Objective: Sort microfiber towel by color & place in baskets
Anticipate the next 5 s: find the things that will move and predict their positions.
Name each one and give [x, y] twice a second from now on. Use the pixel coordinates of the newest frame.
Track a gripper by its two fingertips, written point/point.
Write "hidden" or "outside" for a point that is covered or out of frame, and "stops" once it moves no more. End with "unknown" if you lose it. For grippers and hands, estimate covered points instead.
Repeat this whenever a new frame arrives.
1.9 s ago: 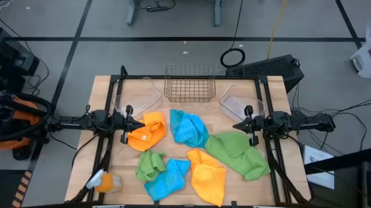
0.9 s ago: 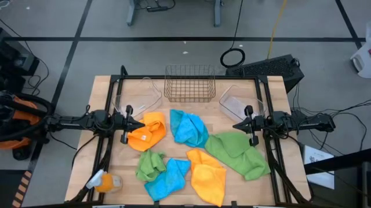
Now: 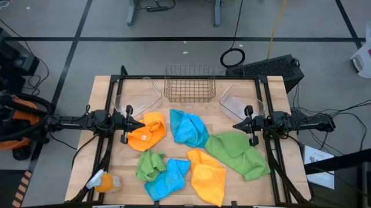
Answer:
robot's left gripper: [145, 126]/[145, 126] [145, 126]/[145, 126] [145, 126]/[145, 126] [145, 126]/[145, 126] [145, 124]/[145, 125] [144, 123]/[144, 124] [134, 114]/[134, 115] [140, 107]/[140, 107] [161, 119]/[161, 123] [172, 130]/[171, 134] [177, 139]/[176, 143]
robot's right gripper: [233, 127]/[233, 127] [233, 126]/[233, 126] [236, 123]/[236, 123] [236, 115]/[236, 115] [234, 110]/[234, 110] [230, 114]/[230, 114] [225, 117]/[225, 117] [220, 124]/[220, 124] [220, 128]/[220, 128] [222, 144]/[222, 144] [222, 154]/[222, 147]

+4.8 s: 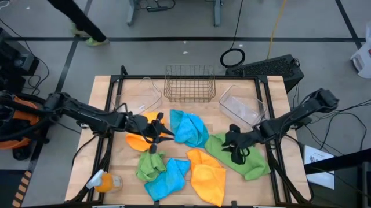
green microfiber towel: [237, 154] [237, 154] [237, 154] [237, 155] [233, 155] [224, 148] [215, 141] [209, 137] [207, 136] [204, 137] [200, 142]
robot's left gripper: [175, 136]/[174, 140] [178, 141]/[177, 144] [178, 141]/[177, 145] [178, 141]/[177, 145] [178, 141]/[178, 144] [183, 141]/[182, 144] [190, 139]/[189, 144] [194, 126]/[195, 142] [202, 125]/[204, 143] [206, 133]/[207, 141] [197, 138]/[197, 139]
robot's right gripper: [222, 151]/[222, 147] [232, 157]/[232, 147] [241, 155]/[242, 145] [245, 157]/[245, 148] [238, 159]/[239, 158] [234, 156]/[234, 156] [219, 144]/[219, 144] [210, 132]/[210, 132] [206, 131]/[206, 131] [206, 131]/[206, 131] [210, 141]/[212, 135]

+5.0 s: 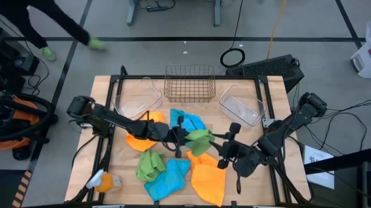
green microfiber towel: [200, 142] [192, 146] [190, 148] [190, 151] [191, 155] [192, 158] [191, 158] [193, 158] [194, 158] [194, 157] [192, 154]
robot's left gripper: [197, 138]/[197, 139] [190, 143]/[190, 144] [189, 148]/[189, 149] [190, 147]/[189, 148] [187, 141]/[186, 152] [187, 149]/[185, 164] [194, 152]/[192, 167] [194, 148]/[192, 161] [194, 153]/[192, 162] [194, 154]/[193, 155] [187, 151]/[187, 152]
robot's right gripper: [210, 141]/[212, 135] [203, 161]/[203, 149] [190, 153]/[193, 140] [189, 149]/[190, 144] [195, 152]/[196, 151] [199, 158]/[199, 157] [197, 158]/[197, 157] [198, 157]/[198, 156] [198, 156]/[198, 154] [198, 158]/[198, 152] [201, 158]/[202, 149]

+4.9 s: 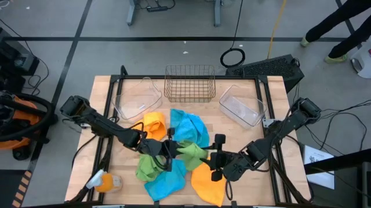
green microfiber towel: [192, 154] [191, 154] [190, 157] [192, 154] [194, 150] [194, 152] [191, 156] [187, 158] [188, 155] [205, 135] [227, 110]
robot's left gripper: [188, 150]/[188, 151] [188, 150]/[188, 151] [189, 151]/[189, 152] [190, 150]/[190, 151] [191, 144]/[191, 145] [191, 148]/[191, 149] [191, 150]/[191, 151] [192, 150]/[191, 152] [191, 149]/[191, 152] [187, 132]/[188, 145] [183, 126]/[185, 139]
robot's right gripper: [200, 158]/[201, 149] [201, 163]/[201, 160] [197, 164]/[196, 159] [198, 158]/[199, 150] [206, 159]/[207, 152] [208, 155]/[210, 144] [194, 163]/[195, 150] [187, 160]/[188, 149] [188, 154]/[188, 153] [203, 138]/[203, 137] [232, 106]/[233, 105]

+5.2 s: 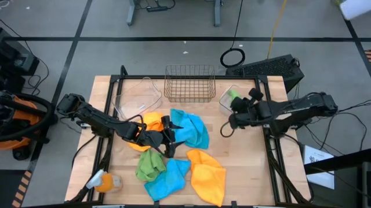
robot's left gripper: [184, 128]/[185, 141] [184, 130]/[185, 143] [184, 131]/[185, 144] [184, 131]/[185, 145] [184, 131]/[185, 145] [184, 132]/[185, 145] [184, 132]/[185, 145] [184, 132]/[185, 145] [175, 141]/[175, 154] [162, 156]/[161, 169] [151, 155]/[152, 170]
robot's right gripper: [238, 101]/[238, 101] [239, 103]/[240, 103] [238, 102]/[239, 99] [238, 106]/[242, 99] [241, 108]/[244, 105] [232, 103]/[232, 103] [234, 109]/[234, 109] [235, 107]/[236, 106] [227, 107]/[229, 105] [214, 128]/[214, 124] [209, 147]/[209, 143]

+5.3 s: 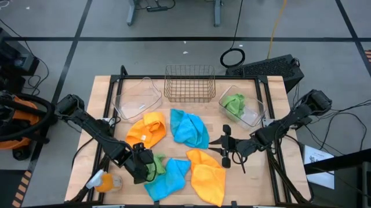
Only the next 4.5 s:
green microfiber towel: [151, 166] [151, 166] [152, 165] [157, 163] [165, 159] [178, 152] [181, 154] [183, 153] [193, 140] [205, 126]
robot's left gripper: [148, 158]/[149, 174] [144, 162]/[145, 177] [150, 164]/[151, 177] [154, 170]/[154, 171] [163, 159]/[163, 160] [175, 153]/[175, 153] [180, 156]/[180, 157] [181, 153]/[180, 156] [174, 135]/[175, 146] [171, 134]/[173, 144]
robot's right gripper: [208, 148]/[208, 145] [208, 148]/[208, 144] [208, 148]/[208, 145] [207, 149]/[208, 145] [199, 154]/[200, 150] [184, 160]/[186, 146] [178, 165]/[178, 148] [179, 157]/[179, 156] [195, 140]/[195, 139] [220, 114]/[220, 114]

